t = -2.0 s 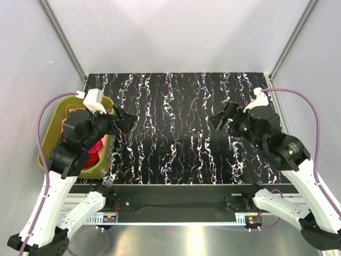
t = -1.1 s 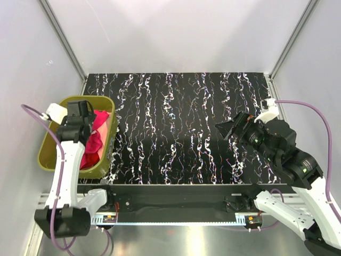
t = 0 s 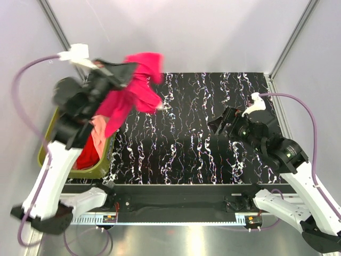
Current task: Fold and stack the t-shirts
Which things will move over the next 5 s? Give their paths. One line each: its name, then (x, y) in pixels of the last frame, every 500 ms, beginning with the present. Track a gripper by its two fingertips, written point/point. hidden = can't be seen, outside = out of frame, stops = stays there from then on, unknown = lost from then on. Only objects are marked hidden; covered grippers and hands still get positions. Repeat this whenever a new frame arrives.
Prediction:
bright pink t-shirt: (131, 93) (166, 115) (184, 127) (184, 127) (191, 126) (208, 124) (217, 124) (217, 124) (217, 125) (218, 128) (225, 135)
robot's left gripper: (137, 63)/(137, 63) (164, 124)/(176, 123) (148, 142)/(162, 140) (145, 139)/(158, 135) (154, 126)/(154, 126) (141, 108)/(150, 106) (177, 137)/(186, 137) (191, 145)/(200, 145) (193, 146)/(193, 146) (175, 130)/(175, 130) (148, 122)/(149, 122)
robot's right gripper: (210, 123)/(226, 127) (216, 124)/(233, 130) (213, 133)/(221, 138) (210, 145)/(218, 150) (219, 138)/(219, 138) (242, 108)/(242, 108) (243, 116)/(243, 116) (243, 117)/(243, 117) (242, 117)/(242, 117) (247, 113)/(247, 113) (272, 103)/(272, 103)

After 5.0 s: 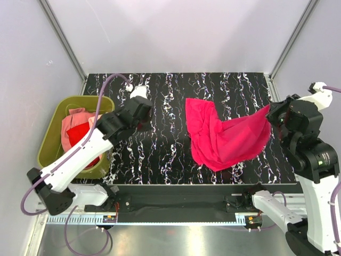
bright pink t-shirt: (225, 135) (226, 138) (228, 138) (228, 138) (227, 124) (229, 117) (235, 127) (233, 129) (233, 129) (225, 122) (212, 113)
robot's left gripper: (148, 122)/(149, 122) (181, 144)/(190, 145) (189, 133)/(198, 133) (192, 134)/(198, 134) (171, 98)/(171, 98) (174, 109)/(182, 110) (194, 133)/(203, 133) (204, 137)/(213, 136) (209, 138)/(210, 137) (188, 111)/(188, 111) (147, 94)/(147, 94)
robot's right gripper: (272, 103)/(272, 103) (262, 115)/(262, 115) (261, 118)/(261, 118) (258, 117)/(258, 117) (269, 84)/(269, 84) (280, 72)/(280, 72) (271, 86)/(271, 86) (266, 91)/(266, 91) (266, 93)/(266, 93) (278, 87)/(278, 87) (314, 92)/(314, 92)

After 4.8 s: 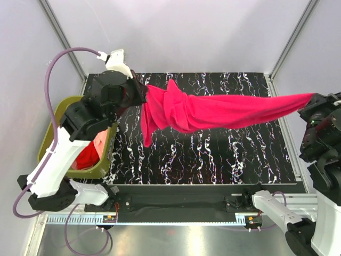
bright pink t-shirt: (216, 109) (203, 120) (200, 127) (198, 134) (197, 138) (196, 139) (195, 140) (194, 142) (193, 145) (192, 142) (191, 138)
robot's left gripper: (149, 88)/(149, 88) (144, 109)/(144, 109) (159, 136)/(159, 136) (167, 139)/(167, 139) (164, 139)/(164, 139) (157, 126)/(157, 126) (143, 114)/(143, 114) (141, 136)/(141, 136) (144, 147)/(144, 147) stops
robot's right gripper: (316, 93)/(316, 93) (286, 84)/(286, 84) (270, 98)/(271, 99) (209, 109)/(219, 112) (176, 139)/(184, 137) (210, 128)/(210, 128) (245, 116)/(245, 116) (241, 117)/(241, 117) (228, 113)/(235, 114) (215, 132)/(221, 129) (218, 130)/(221, 128)

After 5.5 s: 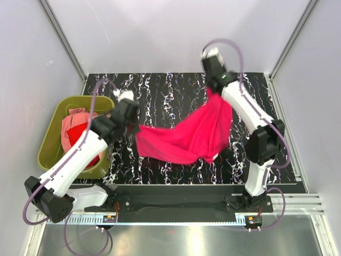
bright pink t-shirt: (189, 133) (184, 96) (181, 131) (178, 133) (178, 133) (178, 133) (177, 132) (174, 124) (185, 103) (200, 125) (200, 113)
robot's left gripper: (135, 127)/(135, 127) (133, 107)/(133, 107) (136, 163)/(150, 163) (150, 132)/(157, 133) (149, 137)/(156, 140) (152, 138)/(152, 138) (150, 124)/(150, 124) (145, 118)/(145, 118) (76, 46)/(76, 46) (112, 68)/(112, 68) (123, 63)/(123, 63)
robot's right gripper: (228, 82)/(228, 82) (256, 48)/(256, 48) (237, 127)/(237, 127) (235, 125)/(235, 125) (230, 124)/(230, 124) (229, 124)/(229, 124) (233, 121)/(233, 121) (238, 115)/(238, 115) (276, 77)/(276, 77) (303, 82)/(303, 82) (280, 50)/(280, 50)

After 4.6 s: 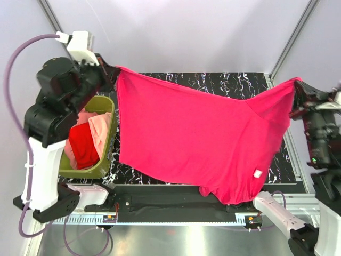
bright pink t-shirt: (204, 136) (198, 104) (191, 82) (195, 80) (204, 80) (212, 80) (218, 109) (206, 111) (209, 85) (227, 136) (204, 150)
robot's left gripper: (118, 68)/(118, 68) (121, 54)/(121, 54) (106, 44)/(106, 44) (115, 43)/(115, 43) (125, 42)/(125, 42) (124, 45)/(124, 45) (127, 57)/(127, 57) (124, 52)/(124, 52) (110, 50)/(110, 50) (91, 70)/(91, 70) (134, 78)/(134, 78)
robot's right gripper: (298, 78)/(298, 78) (279, 36)/(279, 36) (294, 34)/(294, 34) (288, 33)/(288, 33) (271, 24)/(271, 24) (301, 23)/(301, 23) (339, 58)/(339, 58) (302, 46)/(302, 46) (319, 40)/(319, 40) outside (261, 59)/(261, 59)

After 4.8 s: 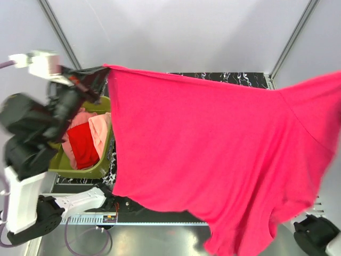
bright pink t-shirt: (221, 148) (184, 152) (182, 129) (181, 117) (180, 105) (191, 83) (222, 103) (201, 120) (186, 129) (186, 125) (185, 119)
robot's left gripper: (110, 65)/(110, 65) (139, 90)/(139, 90) (139, 80)/(139, 80) (137, 74)/(137, 74) (134, 70)/(134, 70) (122, 26)/(122, 26) (137, 60)/(137, 60) (125, 50)/(125, 50) (142, 82)/(142, 82) (135, 84)/(135, 84) (135, 79)/(135, 79)
robot's right gripper: outside (236, 84)/(236, 84) (222, 76)/(222, 76) (216, 66)/(216, 66) (221, 61)/(221, 61) (276, 17)/(276, 17) (320, 61)/(320, 61) (284, 40)/(284, 40) (223, 81)/(223, 81) (216, 67)/(216, 67) (212, 69)/(212, 69)

